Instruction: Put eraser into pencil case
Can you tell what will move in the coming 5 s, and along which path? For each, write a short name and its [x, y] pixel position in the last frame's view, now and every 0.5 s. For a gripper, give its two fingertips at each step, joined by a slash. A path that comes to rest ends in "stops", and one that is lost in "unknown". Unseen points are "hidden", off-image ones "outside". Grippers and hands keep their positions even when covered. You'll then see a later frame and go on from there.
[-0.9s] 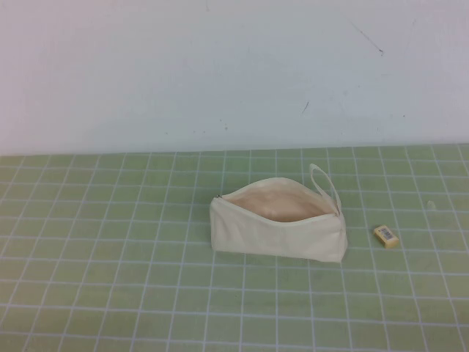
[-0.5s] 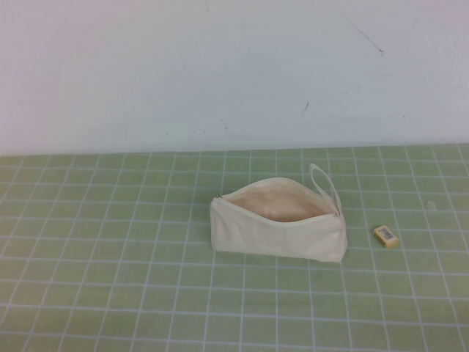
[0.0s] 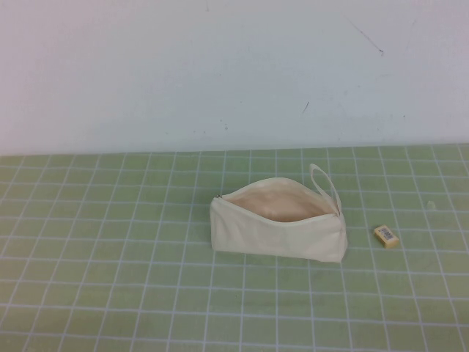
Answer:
small yellow eraser: [386, 236] [386, 236] [386, 236] [386, 236] [386, 236] [387, 236] [388, 236] [388, 210] [361, 161] [303, 198] hidden
robot's right gripper: outside outside outside outside [456, 208]/[456, 208] [376, 229]/[398, 216] [372, 240]/[390, 230] [384, 197]/[395, 191] [328, 161]/[337, 152] [267, 185]/[276, 176] [277, 186]/[290, 174]

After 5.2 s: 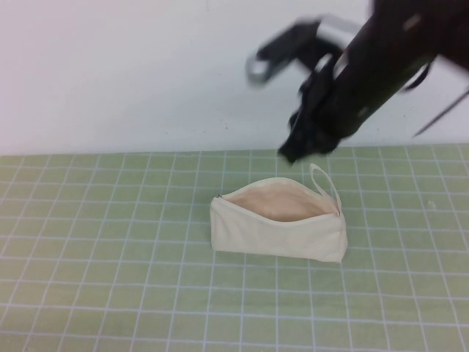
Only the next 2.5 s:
robot's right gripper: [294, 156]/[299, 151] [369, 170]/[370, 169] [461, 283]/[462, 282] outside outside outside

